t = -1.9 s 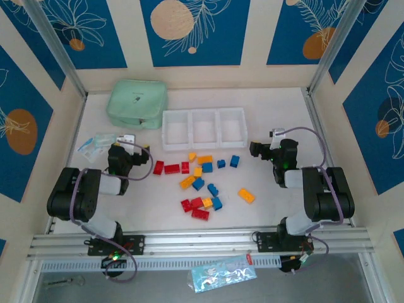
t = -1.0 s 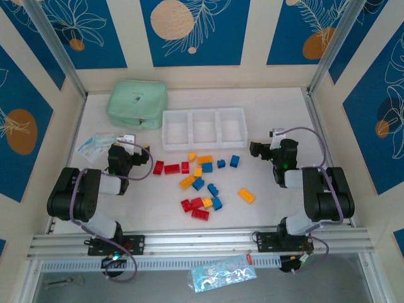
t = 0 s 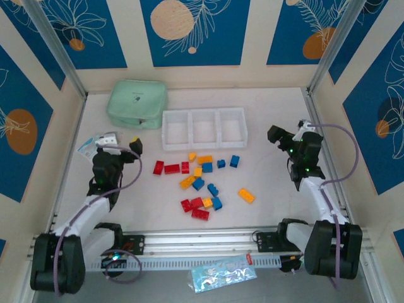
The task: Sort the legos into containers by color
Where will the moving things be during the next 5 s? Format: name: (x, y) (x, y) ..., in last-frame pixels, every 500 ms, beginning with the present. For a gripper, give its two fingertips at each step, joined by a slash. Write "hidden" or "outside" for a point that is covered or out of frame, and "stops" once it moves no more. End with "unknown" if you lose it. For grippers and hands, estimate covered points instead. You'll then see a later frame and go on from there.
red lego brick: (158, 167) (158, 167) (158, 167) hidden hidden hidden (151, 173) hidden hidden hidden hidden
robot's left gripper: (112, 140)/(135, 138) (121, 154)/(139, 146) (140, 172)/(160, 167) (147, 168)/(166, 167) (149, 166)/(167, 164) (143, 168)/(158, 167) (145, 173)/(160, 171) (145, 177)/(154, 175) (143, 176)/(149, 175) (156, 145)/(162, 144) (171, 126)/(176, 126)
robot's right gripper: (275, 128)/(293, 136) (259, 137)/(276, 146) (220, 159)/(239, 158) (205, 167)/(225, 162) (206, 166)/(226, 161) (206, 167)/(226, 162) (204, 165)/(224, 159) (205, 165)/(225, 159) (211, 160)/(231, 157) (211, 157)/(230, 155) (212, 151)/(231, 151)

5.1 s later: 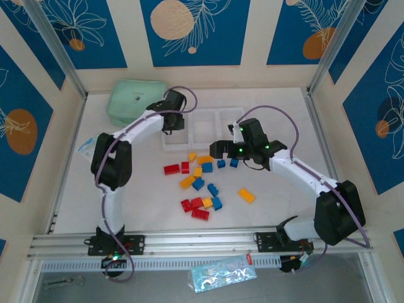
long red lego brick: (172, 169) (172, 169) (172, 169) (172, 169) (172, 169) hidden hidden hidden hidden hidden (181, 135)
robot's left gripper: (172, 125)/(177, 125) (170, 126)/(181, 126) (160, 140)/(174, 140) (156, 165)/(177, 164) (161, 167)/(180, 165) (159, 171)/(174, 169) (156, 167)/(170, 166) (162, 132)/(175, 133) (167, 121)/(180, 124) (167, 120)/(183, 123) (166, 137)/(182, 137)
robot's right gripper: (213, 151)/(231, 150) (213, 149)/(232, 149) (203, 165)/(222, 160) (202, 166)/(221, 162) (204, 164)/(223, 161) (205, 164)/(224, 160) (208, 159)/(228, 157) (214, 151)/(233, 151) (214, 149)/(233, 149) (213, 146)/(232, 146) (209, 155)/(227, 154)

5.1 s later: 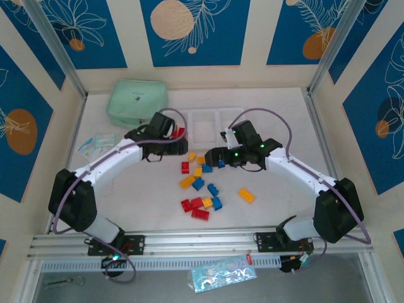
small red lego brick: (185, 167) (185, 167) (185, 167) (185, 167) (184, 168) (183, 166) (179, 159) (176, 152) (176, 138) hidden (175, 134)
robot's left gripper: (168, 148)/(184, 148) (173, 168)/(190, 166) (176, 166)/(191, 165) (174, 166)/(187, 165) (176, 166)/(188, 165) (178, 167)/(190, 166) (178, 166)/(184, 165) (172, 142)/(178, 142) (172, 123)/(179, 124) (170, 126)/(182, 126) (165, 158)/(178, 158)
robot's right gripper: (208, 161)/(226, 159) (207, 165)/(226, 165) (208, 165)/(227, 164) (208, 165)/(227, 164) (208, 164)/(227, 163) (208, 163)/(227, 163) (209, 162)/(228, 162) (207, 154)/(226, 154) (209, 149)/(228, 150) (208, 149)/(227, 149) (205, 168)/(224, 165)

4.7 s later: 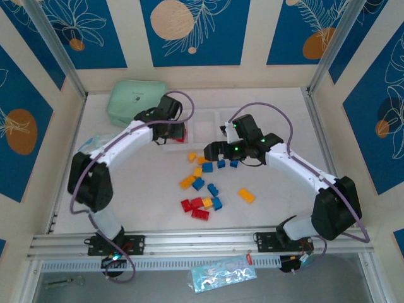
small red lego brick: (186, 206) (186, 206) (186, 206) (186, 207) (182, 210) (178, 210) (176, 207) hidden (182, 124) stops
robot's left gripper: (167, 131)/(180, 132) (164, 176)/(178, 176) (175, 197)/(190, 197) (174, 202)/(189, 201) (169, 209)/(184, 208) (173, 210)/(181, 210) (173, 190)/(180, 191) (172, 142)/(178, 142) (173, 120)/(181, 120) (171, 125)/(182, 126) (173, 171)/(186, 173)
robot's right gripper: (207, 155)/(225, 154) (205, 176)/(224, 173) (208, 177)/(227, 176) (210, 175)/(229, 174) (211, 175)/(229, 175) (211, 174)/(230, 174) (208, 170)/(226, 169) (202, 155)/(220, 155) (205, 151)/(223, 152) (206, 152)/(225, 152) (213, 172)/(232, 172)

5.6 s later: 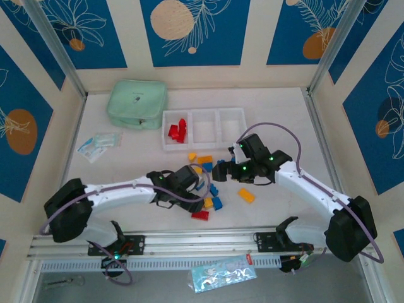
robot's left gripper: (185, 198)/(199, 206) (190, 196)/(202, 206) (192, 198)/(197, 202) (188, 187)/(193, 191) (178, 149)/(184, 151) (176, 129)/(182, 129) (174, 124)/(184, 124) (169, 129)/(183, 130) (173, 179)/(191, 181) (182, 208)/(204, 211) (191, 211)/(213, 215)
robot's right gripper: (215, 177)/(234, 178) (216, 175)/(235, 176) (216, 177)/(234, 178) (212, 180)/(229, 180) (211, 165)/(229, 166) (207, 154)/(225, 155) (209, 151)/(226, 152) (209, 156)/(227, 156) (212, 176)/(230, 176) (217, 187)/(236, 189) (223, 186)/(241, 190)

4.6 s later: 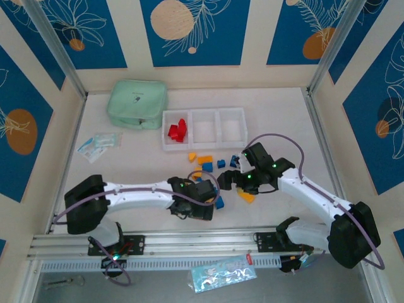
long red lego brick: (200, 215) (200, 215) hidden hidden hidden hidden (174, 122) stops
robot's left gripper: (184, 211)/(206, 214) (191, 212)/(211, 216) (191, 212)/(205, 215) (173, 171)/(187, 172) (170, 128)/(184, 129) (168, 118)/(181, 118) (166, 116)/(184, 116) (162, 144)/(183, 143) (162, 173)/(182, 172) stops
robot's right gripper: (220, 187)/(238, 190) (223, 186)/(241, 190) (222, 185)/(240, 189) (216, 173)/(234, 175) (211, 160)/(230, 161) (214, 158)/(233, 160) (214, 158)/(233, 159) (208, 164)/(229, 162) (203, 167)/(219, 164) (203, 168)/(215, 167) (205, 166)/(216, 166)

